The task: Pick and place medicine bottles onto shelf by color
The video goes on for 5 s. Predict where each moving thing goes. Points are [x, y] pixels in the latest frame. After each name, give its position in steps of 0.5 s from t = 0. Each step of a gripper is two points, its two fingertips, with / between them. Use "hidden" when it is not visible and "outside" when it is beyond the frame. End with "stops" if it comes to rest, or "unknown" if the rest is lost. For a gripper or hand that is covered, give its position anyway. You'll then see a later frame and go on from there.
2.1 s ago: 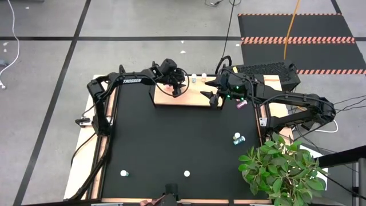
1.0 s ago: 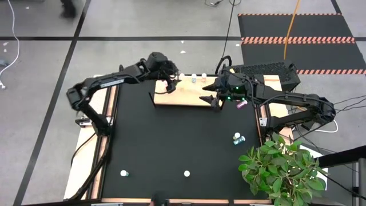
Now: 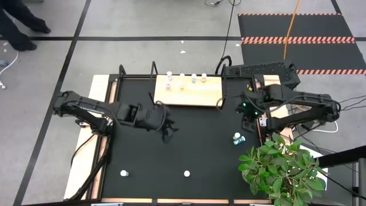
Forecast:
robot's left gripper: [175, 123]/[179, 129] [165, 145]/[170, 151] [132, 162]/[138, 168] [122, 164]/[127, 172] [122, 171]/[127, 177] [120, 171]/[125, 176] [119, 170]/[125, 175] [124, 172]/[127, 176] [123, 169]/[127, 174] [122, 168]/[127, 174] [123, 168]/[126, 171]
robot's right gripper: [242, 124]/[244, 117] [235, 140]/[235, 133] [188, 155]/[186, 147] [181, 156]/[180, 149] [181, 157]/[180, 150] stops

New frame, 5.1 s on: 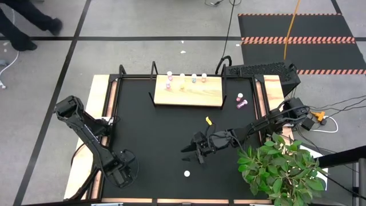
robot's left gripper: [123, 168]/[126, 171] [130, 164]/[133, 167] [161, 135]/[164, 138] [180, 101]/[183, 103] [186, 86]/[188, 89] [192, 80]/[194, 83] [189, 85]/[190, 89] [192, 84]/[192, 89] stops
robot's right gripper: [182, 159]/[181, 152] [197, 142]/[196, 134] [218, 132]/[219, 123] [220, 118]/[222, 110] [220, 95]/[224, 89] [221, 91]/[225, 86] stops

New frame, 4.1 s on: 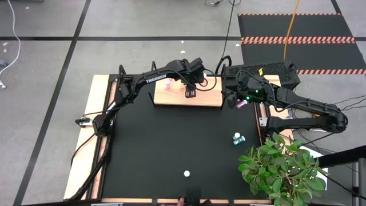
robot's left gripper: [193, 83]/[194, 87] [194, 83]/[194, 87] [193, 82]/[194, 87] [194, 82]/[194, 87] [192, 80]/[193, 87] [192, 72]/[192, 82] [189, 60]/[193, 69] [185, 63]/[188, 72] [186, 62]/[189, 72] [184, 60]/[187, 70] [183, 59]/[186, 68]
robot's right gripper: [221, 92]/[226, 87] [221, 92]/[226, 88] [221, 92]/[226, 88] [221, 92]/[226, 88] [221, 93]/[225, 89] [221, 86]/[225, 81] [244, 81]/[252, 80] [240, 99]/[247, 99] [235, 96]/[243, 95] stops

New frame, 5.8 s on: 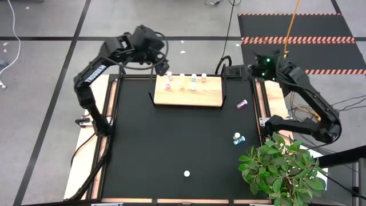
orange medicine bottle: hidden [212, 67] hidden hidden hidden hidden hidden [203, 86] stops
robot's left gripper: [162, 53]/[168, 61] [152, 52]/[158, 60] [145, 47]/[151, 55] [145, 61]/[151, 69] [145, 60]/[151, 67] [141, 53]/[149, 61] [141, 52]/[149, 60] [143, 51]/[150, 58] [143, 50]/[151, 57] [146, 47]/[153, 55] [151, 47]/[157, 56]
robot's right gripper: [246, 70]/[250, 69] [213, 67]/[216, 65] [200, 82]/[203, 80] [201, 82]/[204, 80] [200, 85]/[202, 82] [201, 89]/[203, 86] [202, 89]/[205, 85] [203, 84]/[207, 78] [228, 61]/[237, 58] [236, 85]/[244, 85] [239, 103]/[246, 105]

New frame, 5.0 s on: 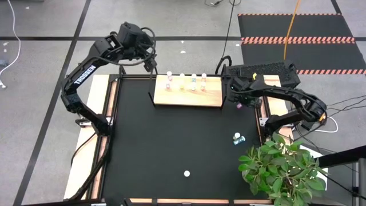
purple medicine bottle: [242, 104] hidden hidden [237, 81] [222, 85] [208, 91] [206, 92] [207, 92] [208, 89] [209, 88] [207, 83]
robot's left gripper: [151, 47]/[157, 56] [151, 45]/[157, 55] [151, 46]/[157, 55] [163, 52]/[169, 60] [184, 62]/[187, 73] [201, 77]/[202, 89] [208, 85]/[209, 96] [209, 83]/[211, 94] [211, 82]/[212, 90] [211, 82]/[212, 89] [211, 81]/[212, 87]
robot's right gripper: [239, 103]/[246, 105] [241, 108]/[247, 111] [245, 106]/[247, 107] [237, 90]/[240, 90] [219, 86]/[221, 83] [204, 94]/[205, 90] [203, 95]/[204, 91] [203, 94]/[204, 90] [205, 89]/[206, 85] [205, 89]/[206, 86] [206, 86]/[209, 81]

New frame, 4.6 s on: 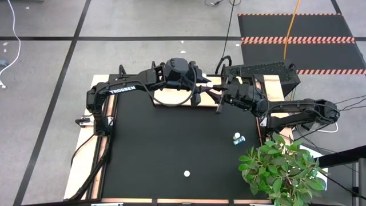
purple medicine bottle: [209, 88] [207, 82] [193, 71] [174, 70] [171, 86] [169, 92] stops
robot's left gripper: [211, 83]/[212, 88] [211, 81]/[212, 86] [193, 63]/[196, 67] [175, 71]/[177, 74] [175, 90]/[176, 94] [171, 91]/[172, 95] [171, 91]/[172, 95] [170, 90]/[171, 95] [168, 90]/[170, 96] [169, 81]/[171, 88] [178, 64]/[180, 73]
robot's right gripper: [205, 89]/[206, 86] [205, 87]/[209, 81] [207, 87]/[212, 78] [213, 85]/[219, 76] [215, 84]/[221, 76] [216, 83]/[222, 75] [216, 83]/[222, 75] [216, 83]/[222, 75] [216, 83]/[222, 75] [214, 88]/[220, 80] [223, 97]/[229, 90]

